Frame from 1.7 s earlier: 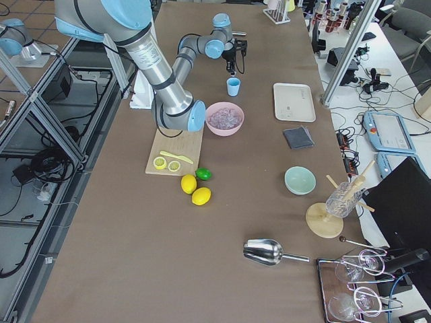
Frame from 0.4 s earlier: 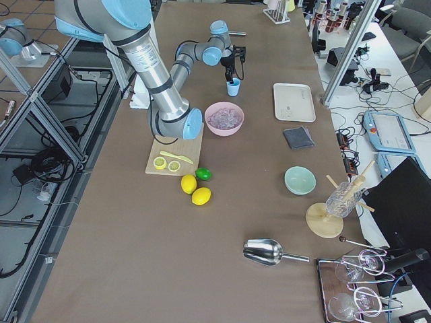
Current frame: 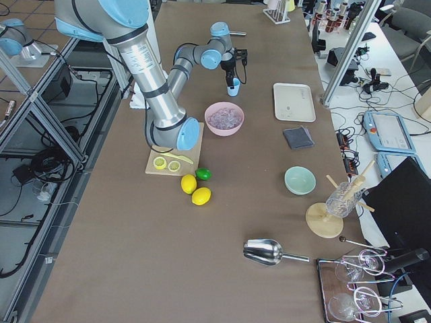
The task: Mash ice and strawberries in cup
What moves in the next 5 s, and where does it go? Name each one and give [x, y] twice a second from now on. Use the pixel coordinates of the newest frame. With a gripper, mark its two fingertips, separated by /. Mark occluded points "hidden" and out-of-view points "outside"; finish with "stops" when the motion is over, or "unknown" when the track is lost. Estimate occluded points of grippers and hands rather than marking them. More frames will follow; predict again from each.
robot's left gripper: outside [248, 6]/[245, 12] [246, 24]/[243, 30] [241, 42]/[240, 49] [237, 48]/[235, 54] [237, 46]/[234, 53] [236, 49]/[235, 53] stops
robot's right gripper: [234, 81]/[234, 94] [242, 104]/[245, 117] [252, 130]/[257, 145] [258, 144]/[265, 160] [260, 150]/[267, 167] [259, 151]/[266, 168] [259, 155]/[266, 172] [259, 169]/[267, 188] [258, 177]/[265, 198] [256, 180]/[263, 201] [256, 185]/[263, 207]

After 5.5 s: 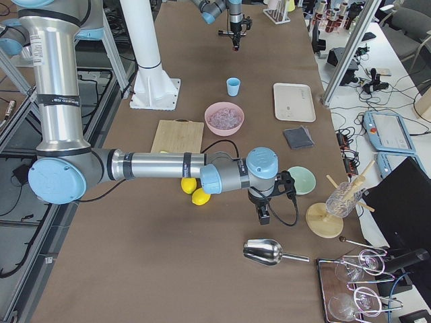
red strawberry: [235, 48] [236, 57] [236, 67] [237, 73] hidden hidden hidden hidden hidden hidden hidden
robot's left gripper: [239, 50]/[238, 52] [245, 54]/[245, 56] [242, 64]/[242, 67] [237, 76]/[237, 78] [236, 78]/[236, 81] [237, 73]/[237, 79] [244, 58]/[243, 65] [249, 41]/[247, 48] [249, 32]/[246, 38] [247, 28]/[245, 34] [244, 28]/[242, 33]

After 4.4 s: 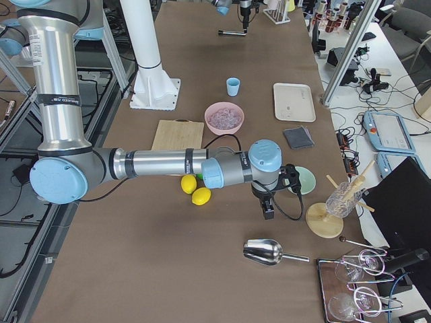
steel muddler with black tip: [232, 33] [232, 33] [232, 33] [232, 33] [232, 34] [241, 33] [253, 32] [258, 34] [254, 41] [251, 49] [249, 60]
robot's left gripper: [247, 29]/[245, 34] [244, 28]/[243, 33] [241, 32]/[240, 37] [241, 34]/[239, 39] [240, 37]/[239, 39] [246, 37]/[245, 38] [263, 36]/[262, 37] [273, 31]/[271, 32] [270, 32]/[267, 32] [258, 45]/[255, 45] [257, 54]/[254, 55]
robot's right gripper: [260, 191]/[266, 214] [259, 189]/[265, 212] [259, 189]/[265, 212] [259, 188]/[266, 211] [260, 187]/[266, 210] [257, 186]/[264, 209] [254, 187]/[259, 210] [251, 188]/[256, 211] stops

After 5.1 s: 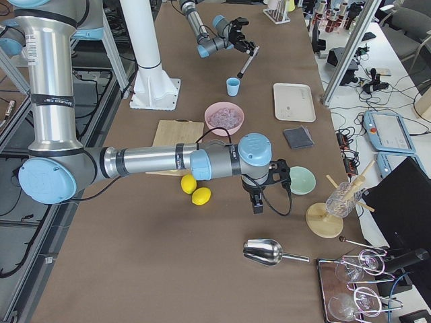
steel muddler with black tip: [249, 62] [247, 61] [246, 60] [244, 64] [243, 68] [242, 71] [242, 70] [242, 68] [244, 53] [246, 35] [248, 17]
robot's left gripper: [257, 56]/[253, 56] [256, 55]/[253, 55] [251, 56]/[248, 56] [249, 61]/[246, 62] [250, 64]/[246, 65] [252, 62]/[249, 62] [253, 61]/[249, 62] [250, 63]/[247, 64] [264, 50]/[261, 51] [274, 33]/[273, 33] [262, 16]/[262, 16]

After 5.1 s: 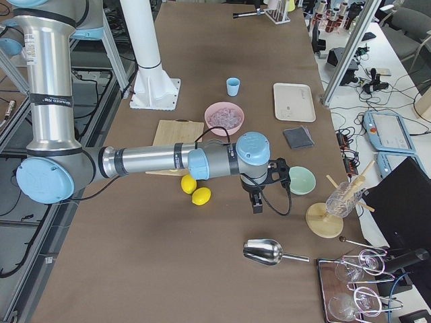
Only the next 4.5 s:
steel muddler with black tip: [249, 13] [243, 15] [237, 17] [232, 19] [232, 23] stops
robot's left gripper: [259, 16]/[259, 17] [244, 22]/[244, 23] [241, 22]/[240, 24] [240, 24]/[240, 25] [244, 24]/[242, 28] [247, 18]/[246, 23] outside outside outside outside
robot's right gripper: [251, 185]/[256, 208] [251, 185]/[256, 209] [252, 184]/[257, 207] [253, 183]/[258, 206] [252, 183]/[257, 206] [251, 183]/[256, 206] [252, 184]/[256, 207] [250, 186]/[254, 209] [246, 189]/[250, 213] [247, 191]/[250, 215]

